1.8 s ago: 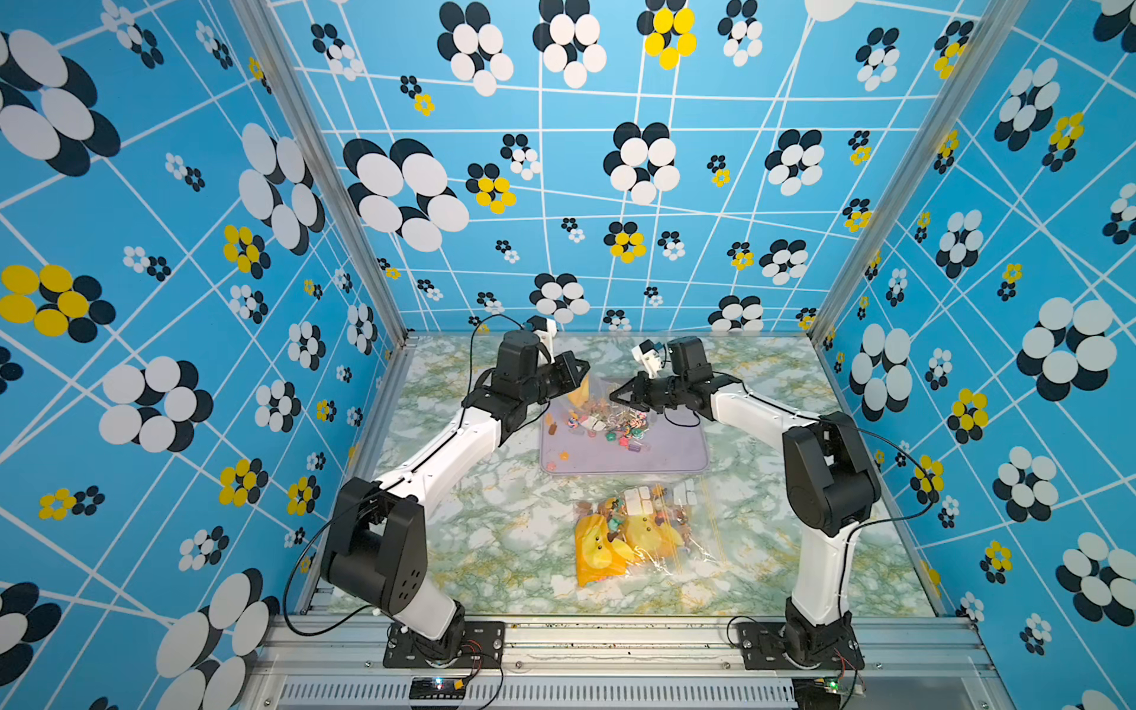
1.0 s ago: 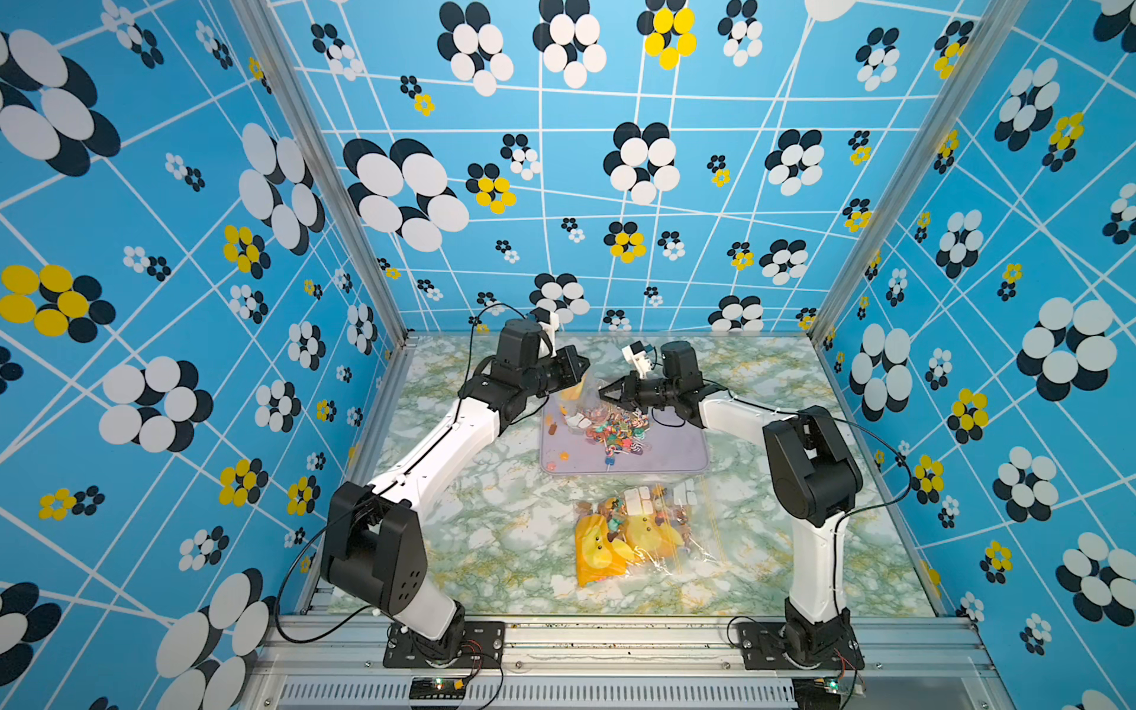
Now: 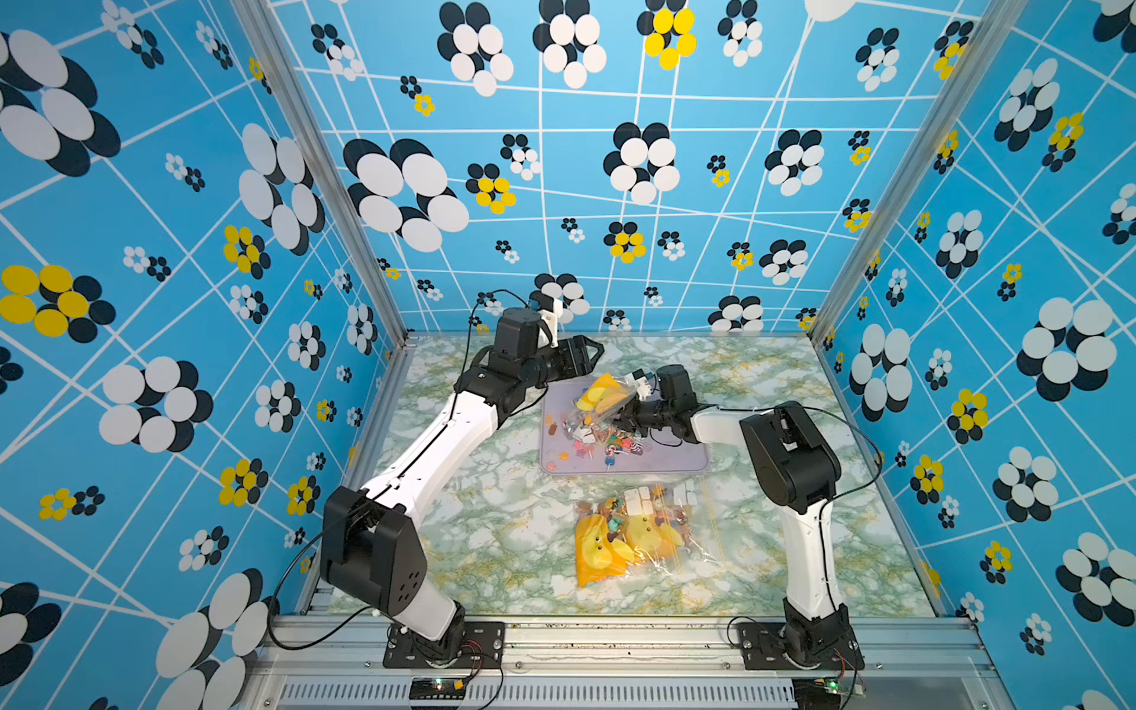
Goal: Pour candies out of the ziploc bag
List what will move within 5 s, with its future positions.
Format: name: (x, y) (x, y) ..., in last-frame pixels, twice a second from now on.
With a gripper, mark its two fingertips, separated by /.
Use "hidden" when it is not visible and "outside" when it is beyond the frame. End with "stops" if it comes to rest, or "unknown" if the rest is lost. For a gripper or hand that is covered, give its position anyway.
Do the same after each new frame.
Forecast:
clear ziploc bag with pale yellow print: (602, 401) (591, 399) (584, 394) (579, 390) (630, 364) (749, 362) (760, 366) stops
robot's left gripper: (580, 353)/(603, 349) (584, 373)/(613, 372) (558, 376)/(566, 375) (545, 381)/(545, 381) (501, 387)/(519, 378) (533, 399)/(555, 394) (539, 429)/(562, 422) (551, 443)/(568, 435) (543, 449)/(557, 441) (561, 462)/(582, 457) (565, 513)/(590, 507)
robot's right gripper: (600, 416)/(600, 416) (597, 399)/(597, 399) (597, 377)/(597, 377) (600, 372)/(600, 372) (646, 354)/(646, 354) (755, 332)/(771, 350) (766, 374)/(797, 405) (709, 427)/(718, 433) (698, 445)/(705, 450) (682, 451)/(694, 455) (659, 504)/(674, 506)

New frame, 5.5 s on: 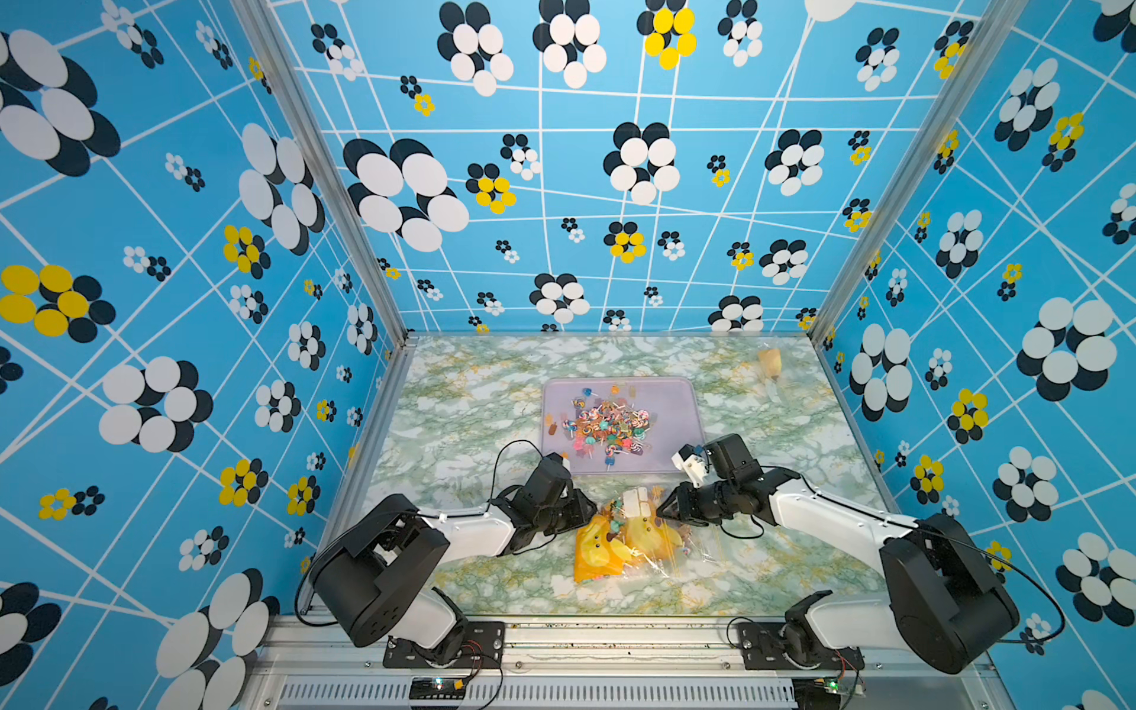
yellow chick ziploc bag: (605, 538) (595, 524) (588, 516) (586, 515) stops
robot's left gripper: (588, 509)/(596, 506) (574, 496)/(577, 495) (556, 479)/(578, 472) (587, 482)/(609, 482) (614, 482)/(636, 482) (631, 485)/(647, 486) (633, 488)/(650, 489) (632, 491)/(641, 492) (623, 492)/(623, 492) (608, 465)/(609, 465) (598, 451)/(606, 452)
robot's right gripper: (658, 514)/(665, 515) (655, 502)/(658, 503) (650, 492)/(658, 494) (659, 492)/(664, 493) (652, 502)/(656, 502) (645, 500)/(649, 501) (635, 495)/(641, 496) (633, 496)/(634, 497) (634, 494)/(635, 494) (646, 490)/(647, 490) (645, 490)/(654, 489)

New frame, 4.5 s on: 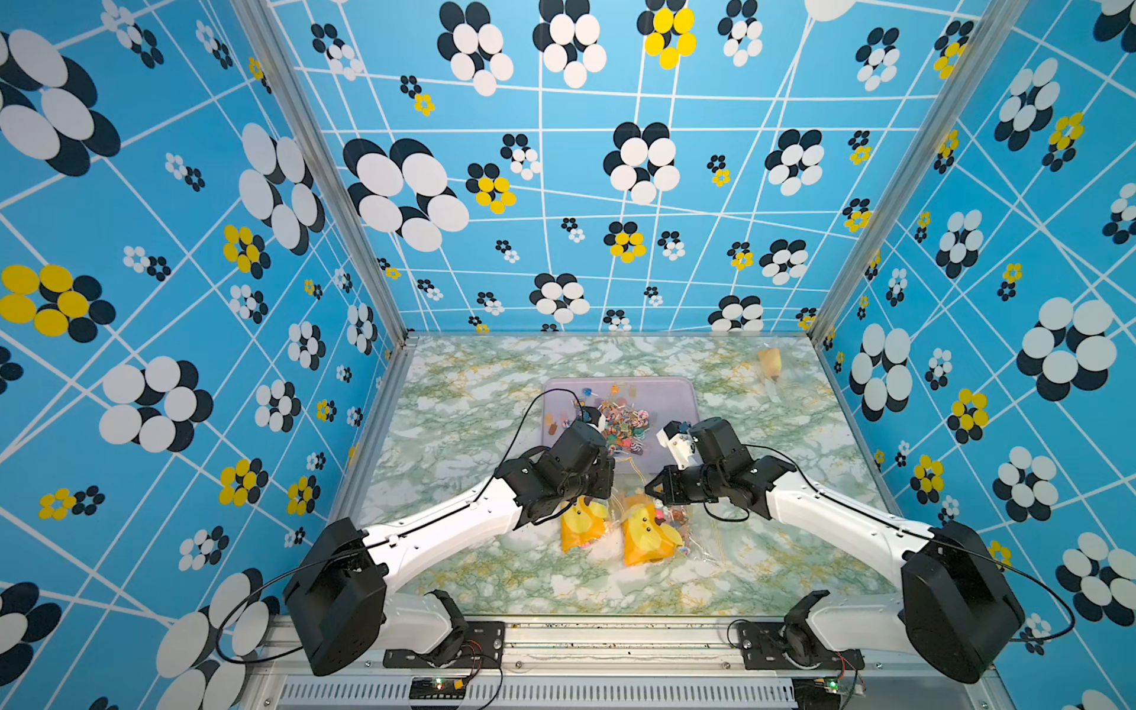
yellow chick ziploc bag: (591, 511) (591, 508) (591, 508) (591, 509) (591, 511) (593, 511) (594, 511) (595, 505) (589, 490) (589, 459) (592, 436)
robot's left gripper: (608, 465)/(609, 465) (598, 451)/(606, 452) (562, 446)/(583, 446) (553, 482)/(579, 476) (558, 496)/(583, 487) (568, 505)/(591, 497) (579, 506)/(583, 504) (581, 500)/(584, 499) (571, 478)/(574, 477) (570, 447)/(572, 445) (577, 413)/(580, 412)
robot's right gripper: (646, 490)/(647, 490) (645, 490)/(654, 489) (648, 470)/(665, 467) (627, 493)/(643, 493) (620, 491)/(621, 491) (618, 492)/(620, 492) (619, 490)/(619, 490) (619, 485)/(619, 485) (616, 466)/(616, 466) (614, 435)/(614, 435) (621, 422)/(621, 422)

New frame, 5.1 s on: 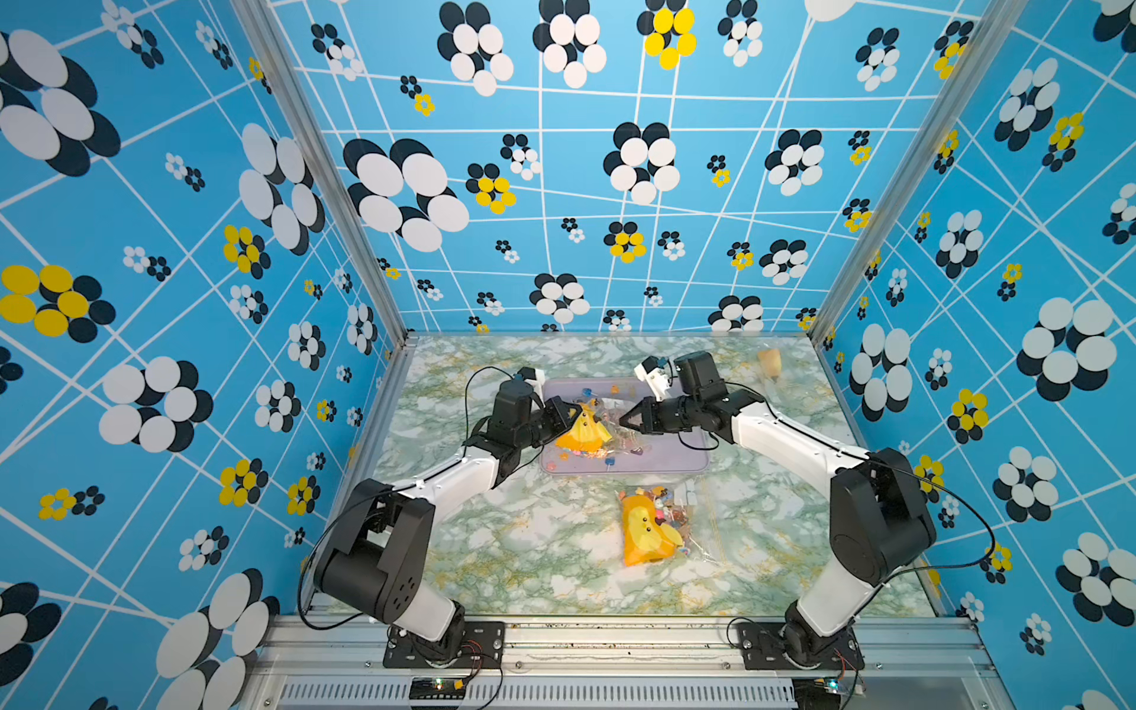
yellow chick ziploc bag: (593, 431) (595, 424) (596, 419) (600, 412) (603, 409) (606, 403) (610, 394) (615, 388) stops
robot's left gripper: (578, 408)/(580, 407) (580, 399)/(582, 397) (582, 389)/(584, 387) (584, 381)/(587, 379) (588, 377)/(590, 375) (592, 368)/(594, 367) (595, 358)/(597, 357) (598, 353)/(601, 351) stops
robot's right gripper: (621, 422)/(621, 422) (623, 419)/(623, 419) (626, 418)/(627, 418) (630, 417)/(630, 417) (634, 416)/(634, 416) (636, 409)/(637, 409) (638, 399)/(638, 399) (642, 392)/(643, 392) (645, 391)/(645, 391) (641, 391)/(641, 391) (632, 395)/(632, 396)

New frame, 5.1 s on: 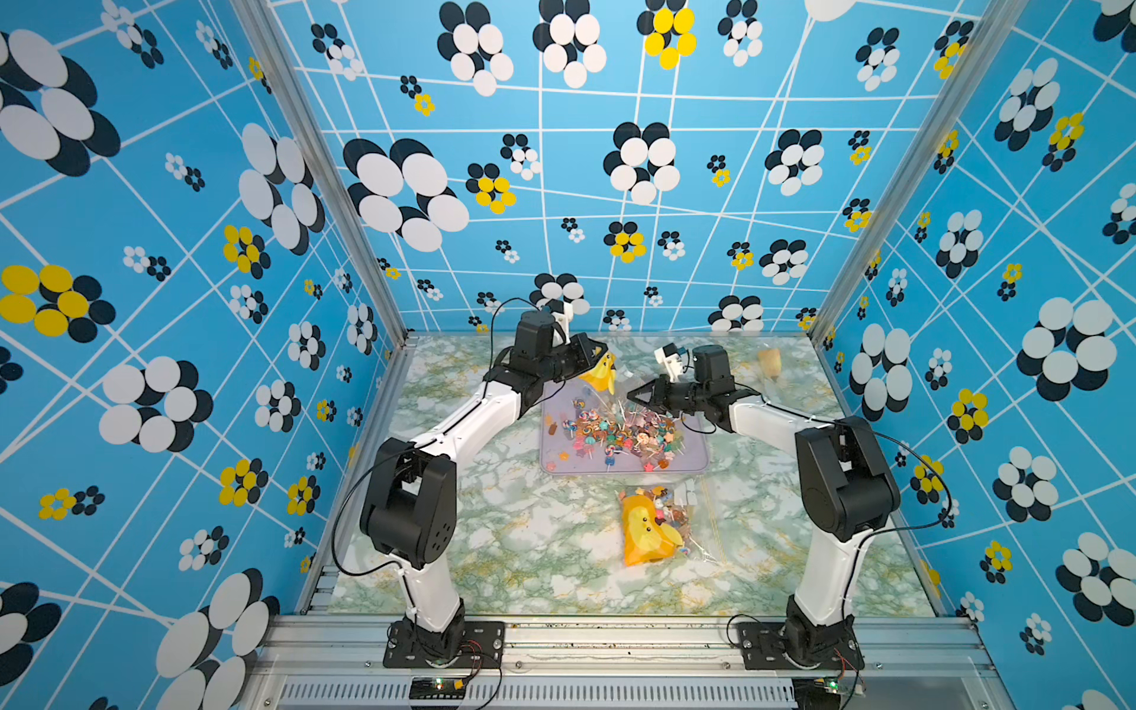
yellow chick ziploc bag: (612, 385) (607, 389) (605, 396) (604, 396) (601, 395) (599, 394) (593, 399) (586, 406) (579, 410) (573, 398) (574, 397)
robot's left gripper: (603, 347)/(606, 346) (598, 349)/(608, 345) (598, 357)/(620, 356) (582, 364)/(612, 367) (596, 369)/(596, 369) (593, 362)/(594, 362) (592, 354)/(592, 354) (567, 346)/(596, 351) (539, 376)/(571, 377) (522, 400)/(549, 390) (532, 386)/(557, 376)
robot's right gripper: (628, 396)/(629, 396) (627, 401)/(627, 401) (627, 402)/(627, 402) (627, 401)/(627, 402) (627, 401)/(627, 401) (617, 402)/(617, 402) (608, 395)/(609, 395) (604, 396)/(605, 396) (600, 397)/(600, 398) (597, 386)/(597, 387) (597, 385)/(597, 385)

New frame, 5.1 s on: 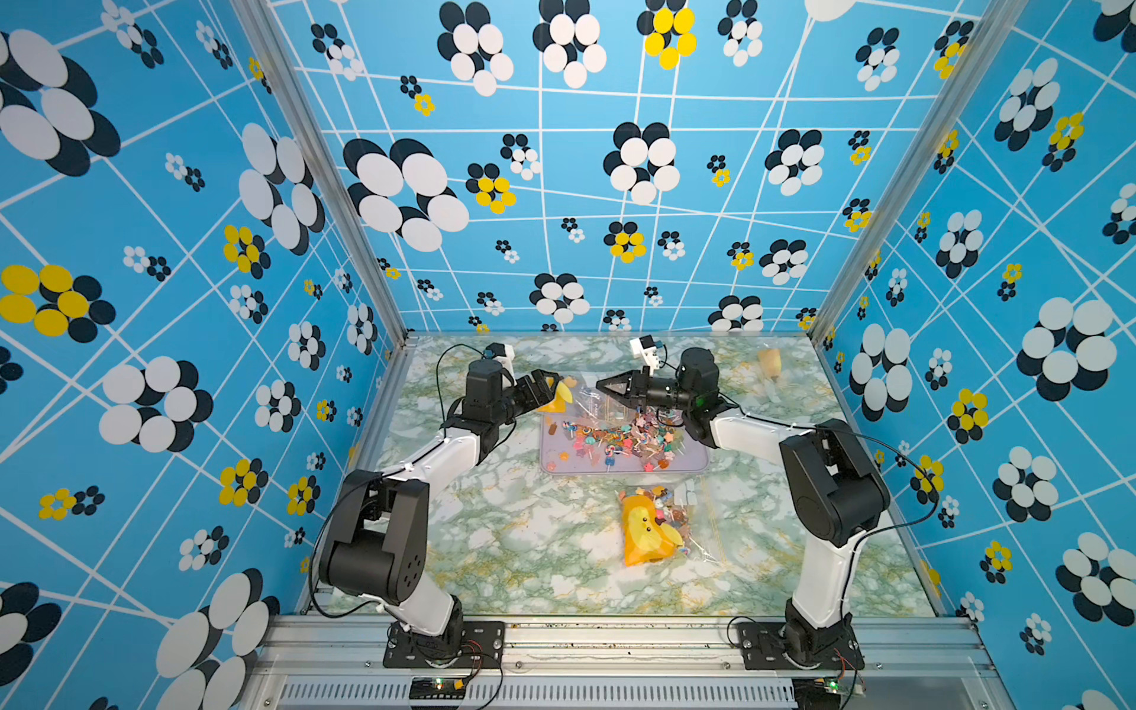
yellow chick ziploc bag: (575, 398) (574, 395) (570, 392) (577, 390) (583, 383) (579, 368) (670, 343) (735, 359) (744, 374) (738, 375) (731, 375)
robot's left gripper: (533, 386)/(557, 375) (549, 380)/(549, 380) (542, 368)/(542, 368) (563, 368)/(564, 368) (580, 367)/(580, 367) (546, 355)/(580, 358) (523, 358)/(560, 359) (523, 360)/(560, 360) (526, 358)/(562, 357) (527, 364)/(564, 363) (528, 367)/(565, 366)
robot's right gripper: (597, 385)/(597, 385) (596, 382)/(596, 382) (595, 388)/(595, 388) (591, 402)/(591, 403) (588, 396)/(588, 396) (599, 379)/(599, 380) (697, 333)/(697, 334) (756, 370)/(756, 371) (768, 342)/(772, 346) (743, 387)/(758, 403) (754, 367)/(778, 389)

